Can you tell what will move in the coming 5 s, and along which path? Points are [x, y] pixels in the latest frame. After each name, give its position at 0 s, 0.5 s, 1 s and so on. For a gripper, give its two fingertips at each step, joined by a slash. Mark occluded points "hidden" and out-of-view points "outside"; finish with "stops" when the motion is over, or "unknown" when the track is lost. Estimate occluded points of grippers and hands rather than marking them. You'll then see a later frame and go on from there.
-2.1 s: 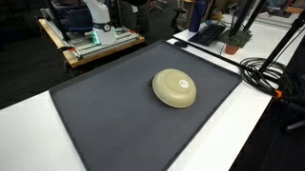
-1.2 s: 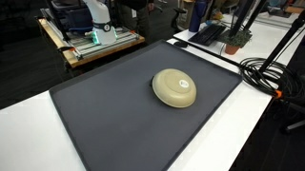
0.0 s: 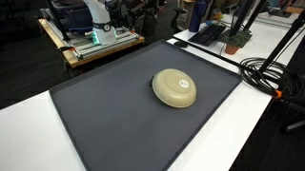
gripper: [138, 34]/[155, 25] [141, 35]/[157, 26] [148, 42]/[163, 33] [150, 46]/[163, 39] [150, 46]/[163, 38] [155, 46]/[167, 35] [154, 56]/[165, 47] [153, 60]/[164, 51] [155, 67]/[166, 57] [156, 69]/[166, 60] [156, 71]/[166, 61]

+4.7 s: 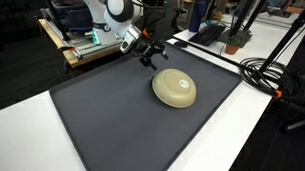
beige bowl: [174, 88] [175, 88] [175, 89] [176, 89] [178, 85] [176, 76] [173, 65] [172, 60] stops
gripper: [156, 70]/[167, 60] [156, 72]/[166, 63] [158, 74]/[168, 64] [162, 76]/[170, 69] [169, 70]/[174, 65] [179, 54]/[179, 52] [177, 43]/[178, 41] [176, 37]/[176, 35] stops

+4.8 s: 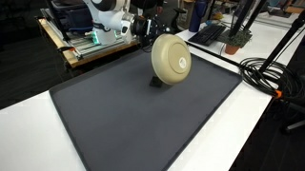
beige bowl: [171, 59] [171, 60] [172, 60] [176, 62] [175, 70] [177, 69] [176, 70] [170, 71] [170, 70] [175, 63] [187, 63]
gripper: [174, 37]/[174, 35] [174, 37]/[174, 35] [174, 38]/[174, 36] [177, 41]/[177, 39] [175, 50]/[175, 48] [178, 47]/[179, 45] [179, 51]/[181, 42] [172, 60]/[177, 44] [174, 55]/[177, 46] [180, 40]/[180, 38] [191, 38]/[192, 37]

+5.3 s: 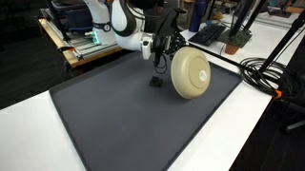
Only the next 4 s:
beige bowl: [191, 73] [184, 80] [181, 83] [175, 84] [172, 85] [172, 86] [170, 87] [168, 88] [168, 88]
gripper: [193, 49]/[193, 48] [188, 60]/[189, 57] [183, 63]/[186, 51] [169, 65]/[177, 48] [164, 65]/[172, 48] [162, 67]/[171, 51] [162, 67]/[171, 53] [159, 69]/[168, 56] [159, 61]/[169, 50]

